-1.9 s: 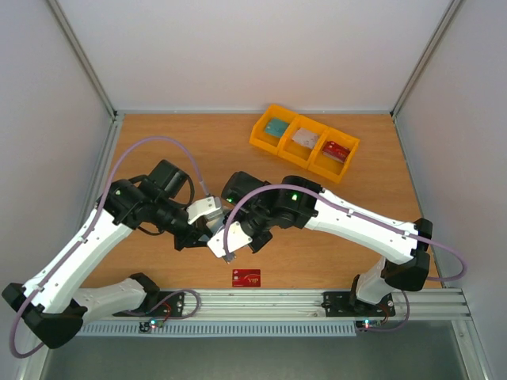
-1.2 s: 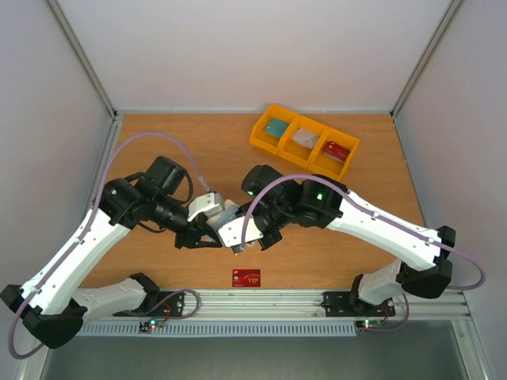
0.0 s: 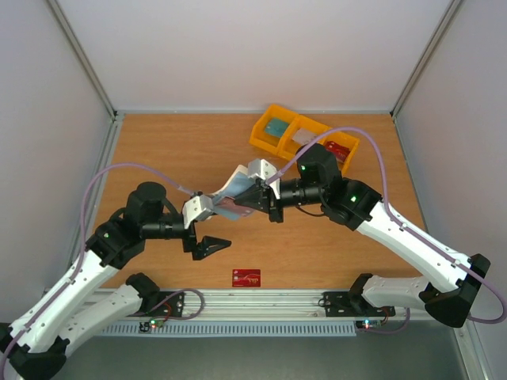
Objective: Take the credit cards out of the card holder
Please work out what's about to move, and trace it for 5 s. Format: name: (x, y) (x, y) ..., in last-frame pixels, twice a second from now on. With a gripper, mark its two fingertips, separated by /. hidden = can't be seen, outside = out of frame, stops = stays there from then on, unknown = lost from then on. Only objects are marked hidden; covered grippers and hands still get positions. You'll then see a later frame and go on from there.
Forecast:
light blue card holder: (234, 195) (232, 200) (234, 202) (235, 203) (234, 206) (234, 206) (233, 207) (232, 210) (231, 213) (230, 217) (230, 218)
red VIP credit card: (235, 207) (238, 210) (238, 213) (237, 216) (235, 220) (235, 219) (235, 220) (235, 224) stops
robot's left gripper: (222, 209)/(230, 242) (201, 200)/(208, 241) (222, 205)/(224, 236) (234, 220)/(234, 221) (229, 224)/(229, 225) (229, 223)/(229, 224) (229, 224)/(229, 225) (229, 228)/(229, 229) stops
robot's right gripper: (234, 202)/(234, 202) (238, 207)/(238, 207) (239, 210)/(239, 210) (236, 210)/(236, 208) (238, 210)/(234, 197) (243, 215)/(242, 211) (240, 218)/(240, 217) (241, 219)/(241, 218) (240, 221)/(240, 220) (238, 222)/(238, 222) (235, 226)/(235, 226)

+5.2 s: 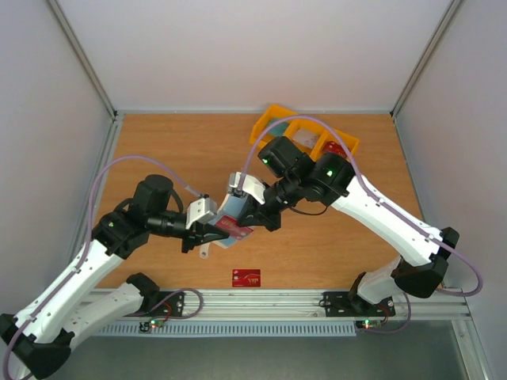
light blue card holder: (231, 218) (234, 215) (220, 209) (210, 207) (203, 204) (200, 203) (198, 202) (197, 202) (204, 210) (207, 217) (205, 221)
red VIP credit card: (234, 227) (242, 216) (303, 143) (333, 136) (341, 144) (339, 146) (336, 148) stops
robot's left gripper: (228, 232)/(228, 233) (230, 232)/(230, 233) (219, 222)/(220, 223) (211, 213)/(211, 213) (207, 212)/(207, 212) (205, 211)/(206, 212) (203, 210)/(204, 210) (203, 210)/(204, 211) (211, 207)/(211, 207) (184, 236)/(204, 220) (122, 193)/(149, 177)
robot's right gripper: (237, 224)/(237, 224) (247, 212)/(247, 212) (306, 145)/(306, 145) (339, 122)/(339, 122) (345, 142)/(345, 142) (340, 140)/(340, 140) (334, 145)/(334, 145) (334, 144)/(336, 137) (325, 132)/(333, 105) (333, 134)/(363, 117) (347, 183)/(376, 180)

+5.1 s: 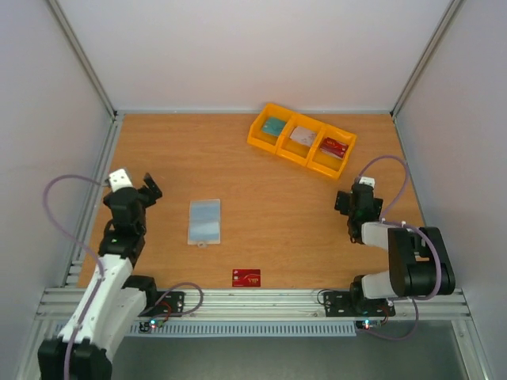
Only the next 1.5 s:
robot's left gripper: (117, 188)/(147, 175) (147, 182)/(176, 184) (160, 181)/(186, 187) (159, 168)/(185, 174)
robot's right gripper: (343, 197)/(371, 193) (336, 181)/(364, 176) (331, 180)/(358, 172) (331, 177)/(357, 170)

